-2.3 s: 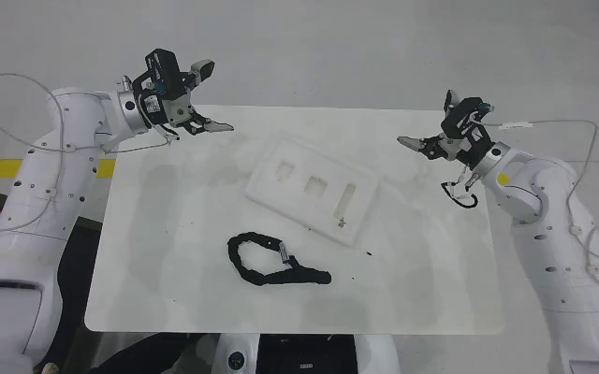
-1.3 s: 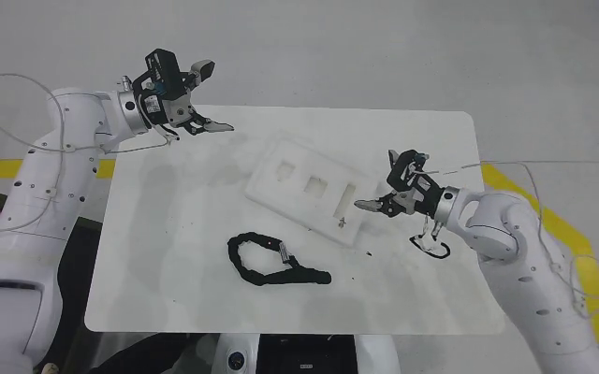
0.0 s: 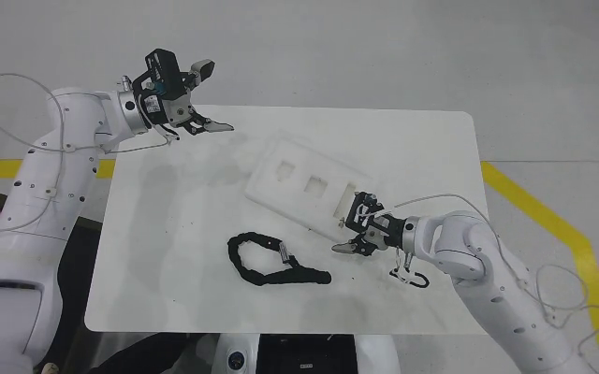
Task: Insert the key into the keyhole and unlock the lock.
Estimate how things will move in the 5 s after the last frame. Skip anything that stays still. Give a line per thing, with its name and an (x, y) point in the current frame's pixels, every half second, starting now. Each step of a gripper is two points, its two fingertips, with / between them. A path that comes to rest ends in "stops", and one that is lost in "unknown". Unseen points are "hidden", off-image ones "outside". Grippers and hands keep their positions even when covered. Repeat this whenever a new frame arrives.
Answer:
small metal key: (342, 223) (342, 223) (342, 223) (344, 220) (349, 212) (355, 205) (362, 199) (358, 202) (371, 199) (395, 186) (400, 182)
white foam tray: (313, 188) (313, 188) (313, 188) (313, 187) (316, 183) (318, 180) (322, 176) stops
robot's right gripper: (332, 252)/(352, 198) (328, 249)/(356, 202) (321, 249)/(352, 209) (321, 237)/(348, 211) (332, 225)/(345, 216) (346, 213)/(346, 213) (361, 195)/(362, 195) (356, 197)/(357, 197) (371, 199)/(371, 199) (405, 181)/(405, 181) (407, 180)/(408, 179)

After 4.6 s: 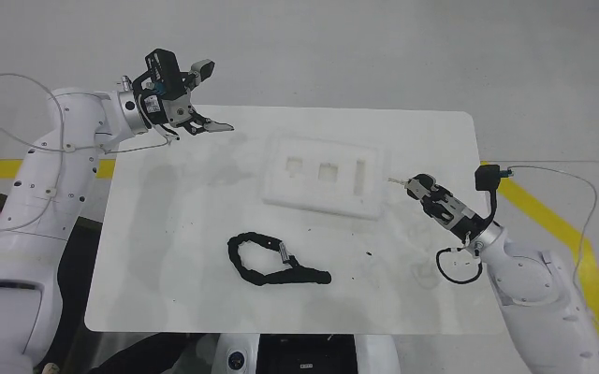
robot's left gripper: (212, 61)/(233, 130) (212, 61)/(233, 130) (212, 61)/(233, 130) (212, 61)/(233, 130) (212, 61)/(233, 130) (227, 79)/(243, 147) (268, 154)/(256, 218) (268, 174)/(247, 234) (279, 206)/(252, 263) (293, 223)/(260, 274) (297, 222)/(266, 269)

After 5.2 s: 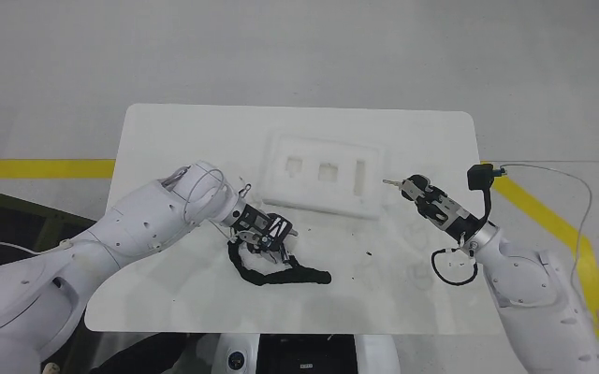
small metal key: (394, 183) (394, 183) (389, 186) (384, 189) (364, 199) (331, 215) (326, 216) (320, 220) (314, 221) (312, 216) (311, 213)
black chain lock: (274, 261) (274, 261) (278, 256) (283, 250) (287, 244) (290, 238) stops
robot's left gripper: (297, 228)/(273, 264) (293, 235)/(278, 258) (294, 241)/(282, 258) (292, 243)/(291, 245) (304, 215)/(303, 217) (305, 209)/(305, 210) (305, 208)/(305, 210) (303, 207)/(303, 208) stops
robot's right gripper: (401, 181)/(402, 181) (401, 181)/(402, 181) (401, 181)/(402, 181) (401, 181)/(402, 181) (368, 198)/(368, 197) (335, 211)/(336, 211) (335, 211)/(335, 211) (324, 219)/(324, 219) (321, 215)/(321, 215) (316, 211)/(317, 211) (316, 208)/(316, 208)

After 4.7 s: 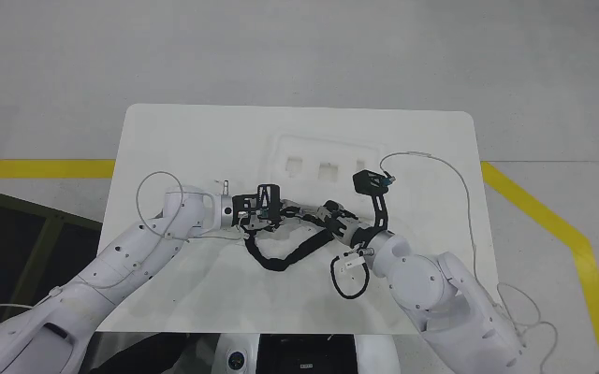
robot's right gripper: (317, 209)/(318, 209) (315, 208)/(316, 208) (312, 208)/(313, 208) (310, 210)/(311, 210) (305, 209)/(306, 209) (300, 206)/(334, 210) (317, 203)/(318, 203) (315, 202)/(315, 202) (312, 200)/(313, 200) (305, 199)/(339, 190) (315, 242)/(340, 198)

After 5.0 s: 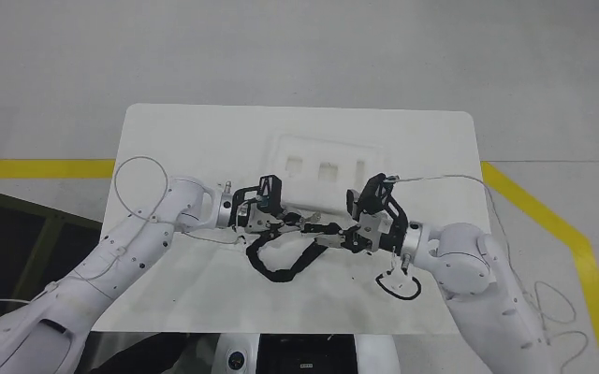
robot's right gripper: (315, 242)/(340, 198) (321, 250)/(338, 198) (328, 258)/(335, 193) (323, 250)/(327, 186) (316, 231)/(319, 200) (313, 222)/(314, 213) (308, 218)/(308, 217) (300, 218)/(301, 217) (301, 214)/(301, 213) (304, 231)/(317, 197) (307, 262)/(321, 204)

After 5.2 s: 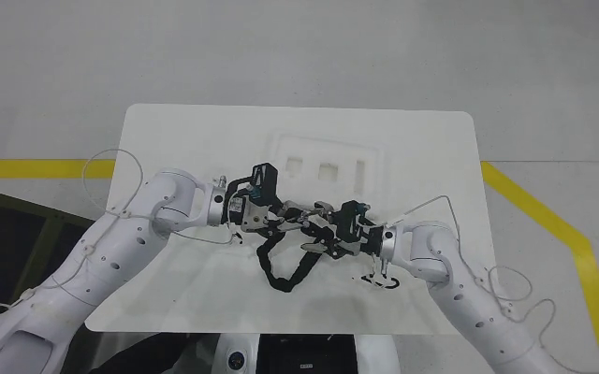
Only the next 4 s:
small metal key: (314, 212) (310, 205) (297, 184) stops
black chain lock: (292, 249) (297, 246) (293, 238) (292, 236) (290, 233) stops
robot's left gripper: (304, 219)/(304, 220) (298, 213)/(298, 214) (281, 190)/(281, 192) (278, 182)/(278, 183) (276, 151)/(285, 197) (261, 99)/(274, 160) (226, 65)/(246, 128) (223, 67)/(244, 129) unknown
robot's right gripper: (301, 251)/(313, 206) (310, 228)/(311, 227) (316, 235)/(317, 234) (315, 242)/(324, 223) (333, 241)/(355, 192) (369, 190)/(400, 141) (396, 152)/(435, 108) (404, 144)/(446, 100) unknown

